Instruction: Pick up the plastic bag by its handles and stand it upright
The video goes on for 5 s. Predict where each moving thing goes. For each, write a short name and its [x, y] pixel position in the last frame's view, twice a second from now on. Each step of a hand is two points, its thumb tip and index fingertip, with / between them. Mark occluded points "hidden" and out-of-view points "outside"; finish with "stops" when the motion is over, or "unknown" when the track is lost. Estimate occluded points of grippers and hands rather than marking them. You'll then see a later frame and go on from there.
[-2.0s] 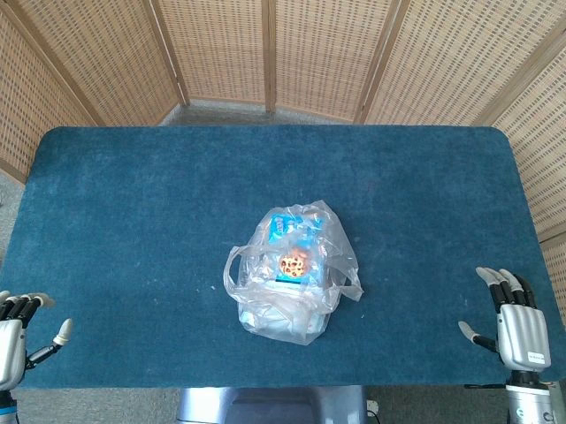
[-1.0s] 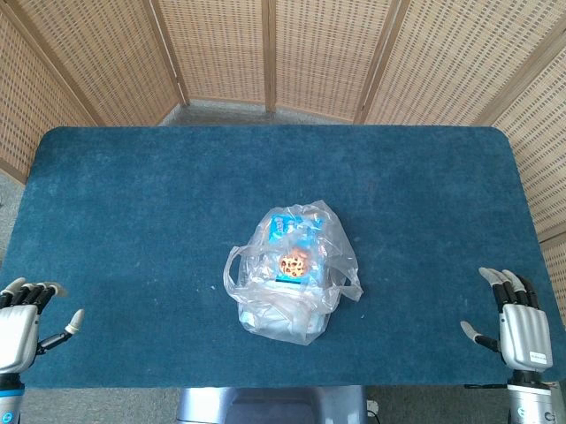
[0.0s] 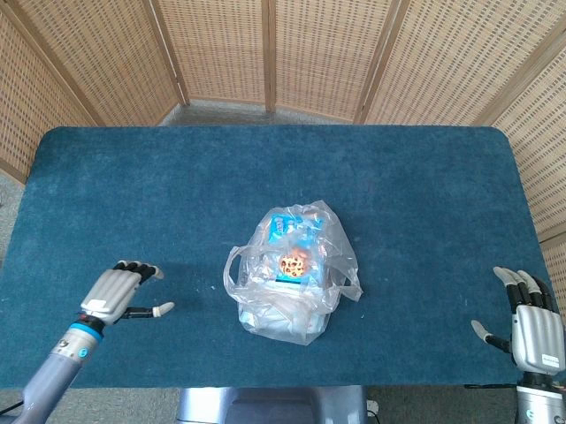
left robot hand: [173, 305]/[163, 276] [214, 303]/[208, 273] [251, 295]/[251, 263] [280, 277]/[294, 254] [273, 269]/[290, 249] [253, 261]/[277, 245] [233, 262]/[260, 247] [244, 267]/[277, 246] [226, 258]/[253, 243] [257, 276]/[284, 260] [253, 275]/[272, 254]
right robot hand: [472, 321]/[493, 269] [480, 322]/[506, 270] [485, 323]/[512, 270] [488, 324]/[516, 270] [487, 323]/[517, 269] [483, 322]/[512, 267] [482, 322]/[511, 267] [485, 322]/[516, 267] [485, 322]/[516, 267] [490, 322]/[523, 269] [491, 323]/[524, 270]

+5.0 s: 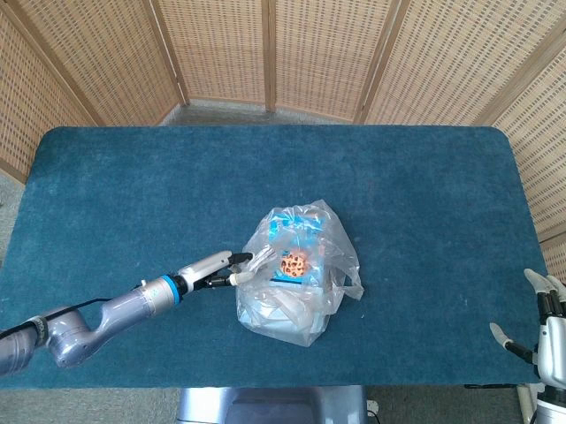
left robot hand: [253, 275]/[272, 254] [260, 276]/[284, 254] [267, 272]/[285, 251] [278, 277]/[288, 254] [317, 277]/[326, 257] [324, 256]/[331, 237] [330, 245]/[348, 237] [322, 207]/[362, 233] [295, 192]/[336, 215] [247, 183]/[275, 206] [227, 183]/[253, 206]
right robot hand: [491, 323]/[524, 270] [493, 323]/[529, 270] [494, 324]/[532, 270] [495, 324]/[533, 271] [498, 324]/[539, 272] [500, 325]/[543, 273] [499, 324]/[542, 271] [500, 325]/[544, 273] [499, 325]/[542, 272] [493, 324]/[532, 270] [482, 316]/[515, 261]

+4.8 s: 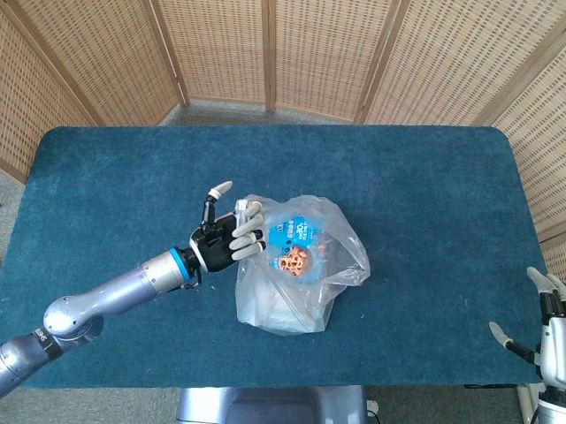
left robot hand: [232, 183]/[259, 205] [223, 184]/[246, 208] [222, 193]/[242, 219] [229, 202]/[247, 230] [236, 207]/[254, 235] [239, 208]/[257, 236] [240, 208]/[257, 236] [237, 206]/[255, 234] [240, 205]/[258, 233] [244, 204]/[262, 233] [246, 203]/[263, 232]
right robot hand: [490, 322]/[528, 269] [472, 309]/[501, 253] [437, 291]/[455, 234] [403, 281]/[416, 224] [375, 278]/[384, 221] [361, 266]/[371, 213] [364, 250]/[373, 209] [381, 259]/[387, 215] [377, 275]/[381, 216] [359, 282]/[363, 218] [343, 284]/[346, 220]

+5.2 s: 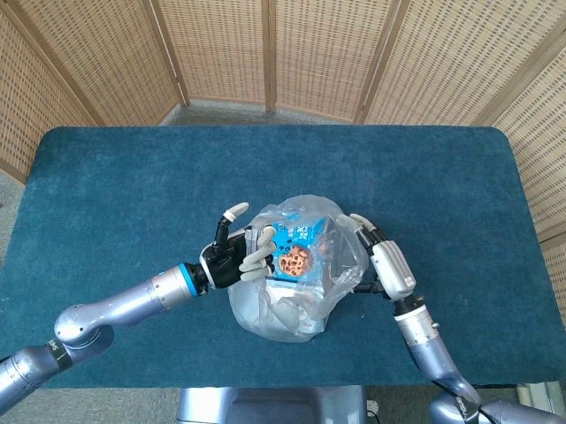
translucent plastic bag with snack boxes: [296, 267] [295, 268] [296, 266] [304, 267] [310, 261] [312, 259] stops
left robot hand: [249, 204]/[265, 233] [249, 204]/[265, 233] [246, 206]/[263, 235] [244, 195]/[262, 226] [245, 182]/[266, 213] [256, 183]/[277, 214] [254, 178]/[277, 208] [249, 178]/[274, 207] [267, 189]/[301, 216] [274, 189]/[313, 215] [284, 197]/[320, 220]
right robot hand: [335, 283]/[337, 219] [322, 276]/[324, 224] [337, 251]/[345, 204] [370, 230]/[385, 184] [391, 218]/[410, 169] [397, 213]/[417, 163] [401, 213]/[422, 164] [405, 219]/[426, 171] [404, 219]/[425, 171] [402, 216]/[423, 165] [397, 212]/[415, 160]

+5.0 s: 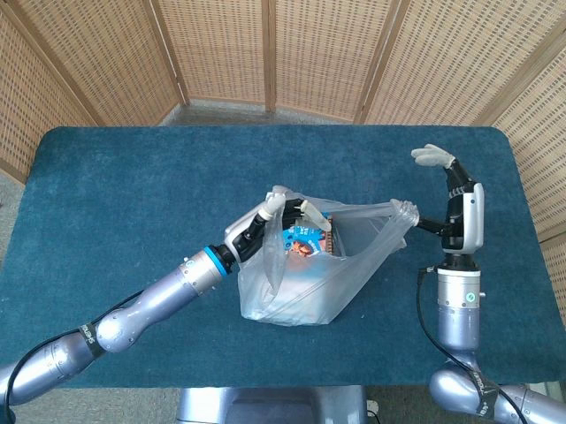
translucent plastic bag with snack boxes: [315, 255] [317, 258] [317, 259] [318, 259] [318, 258] [318, 257] [318, 256] [315, 254] [304, 251] [299, 243] [296, 242]
left robot hand: [284, 197]/[320, 220] [303, 199]/[338, 221] [326, 204]/[358, 227] [341, 207]/[372, 231] [355, 210]/[384, 233] [365, 211]/[391, 230] [364, 210]/[388, 230] [348, 199]/[375, 221] [332, 181]/[358, 199] [314, 166]/[345, 188] [307, 155]/[341, 181]
right robot hand: [397, 212]/[415, 160] [394, 216]/[413, 165] [392, 216]/[410, 165] [388, 215]/[406, 165] [385, 214]/[401, 164] [379, 212]/[394, 163] [375, 208]/[391, 161] [372, 206]/[389, 161] [371, 216]/[391, 163] [386, 232]/[404, 177] [387, 249]/[404, 192]

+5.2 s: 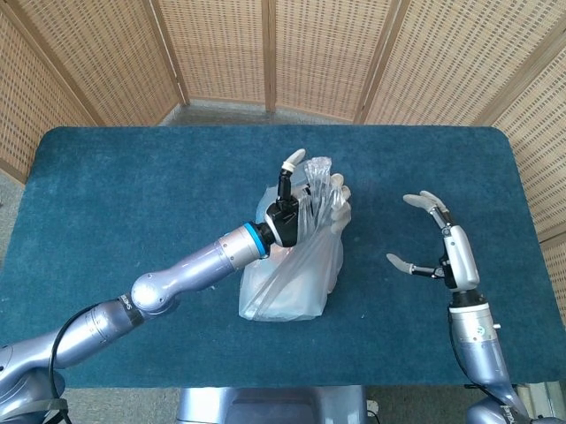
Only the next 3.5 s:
translucent plastic bag with snack boxes: [294, 242] [297, 241] [306, 246] [313, 250] [315, 251] [305, 247] [296, 245] [303, 230]
left robot hand: [304, 150]/[340, 178] [310, 157]/[341, 185] [317, 171]/[352, 191] [341, 176]/[376, 198] [357, 178]/[402, 205] [337, 162]/[381, 188] [316, 148]/[353, 171] [303, 132]/[333, 156]
right robot hand: [387, 255]/[403, 198] [388, 256]/[405, 199] [390, 255]/[407, 198] [391, 256]/[408, 198] [392, 257]/[408, 199] [392, 257]/[408, 199] [395, 260]/[411, 204] [412, 275]/[422, 224]

